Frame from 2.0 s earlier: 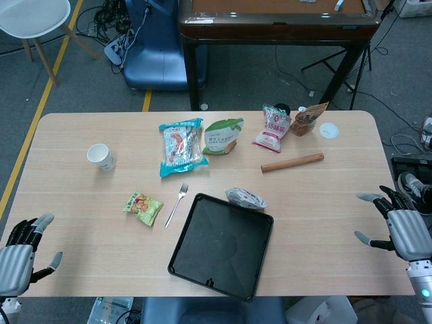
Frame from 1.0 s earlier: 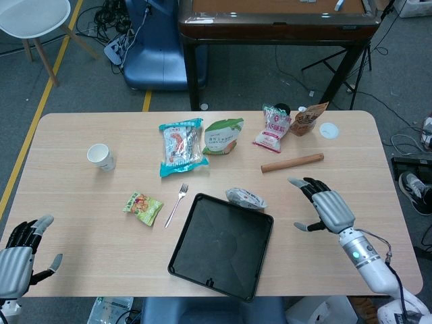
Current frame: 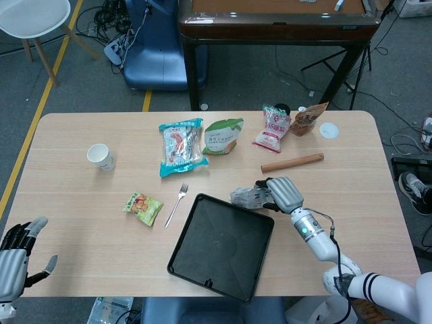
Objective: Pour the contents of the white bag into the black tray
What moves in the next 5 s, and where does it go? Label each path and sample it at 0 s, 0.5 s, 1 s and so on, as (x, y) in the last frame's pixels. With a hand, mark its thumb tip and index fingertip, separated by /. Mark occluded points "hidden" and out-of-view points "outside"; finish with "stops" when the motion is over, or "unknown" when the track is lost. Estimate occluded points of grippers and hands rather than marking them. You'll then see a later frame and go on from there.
white snack bag: (250, 198) (268, 205) (274, 208) (274, 209) (274, 209) (274, 209) (272, 212) (270, 206) (273, 190) (256, 198) (244, 202)
left robot hand: (55, 257)/(47, 219) (62, 256)/(53, 219) (63, 256)/(55, 219) (64, 256)/(57, 219) (63, 257)/(56, 220) (63, 257)/(56, 220) (63, 257)/(55, 220) (63, 257)/(55, 220) (64, 257)/(57, 220) (63, 258)/(55, 221) (59, 257)/(51, 220)
right robot hand: (257, 203)/(254, 188) (279, 207)/(276, 194) (287, 210)/(281, 190) (302, 219)/(298, 185) (307, 218)/(305, 183) (288, 220)/(282, 187) (277, 219)/(268, 189) (274, 213)/(268, 196) (281, 196)/(277, 180) (268, 198)/(257, 183) (251, 195)/(244, 181)

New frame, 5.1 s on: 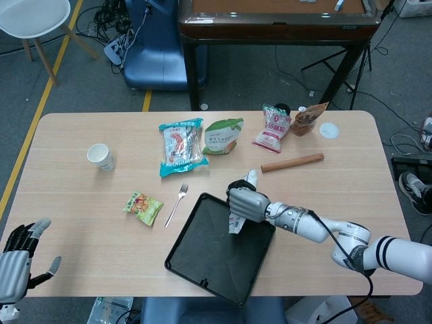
white snack bag: (242, 203) (241, 201) (248, 203) (244, 194) (247, 199) (244, 192) (245, 192) (251, 189) (250, 189) (252, 196) (261, 206)
right robot hand: (247, 194)/(242, 180) (246, 194)/(241, 179) (252, 196)/(248, 185) (249, 186)/(246, 176) (252, 192)/(250, 180) (252, 186)/(249, 169) (257, 190)/(247, 178) (262, 192)/(258, 176) (261, 194)/(263, 180) (265, 207)/(269, 190) (270, 220)/(277, 201)

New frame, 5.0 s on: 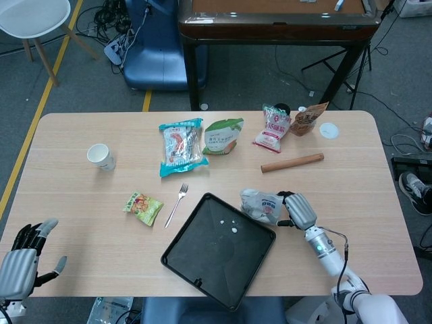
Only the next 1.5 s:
white snack bag: (261, 206) (258, 215) stops
right robot hand: (270, 220)/(277, 201) (279, 223)/(283, 216) (312, 221)/(320, 219) (346, 217)/(356, 218)

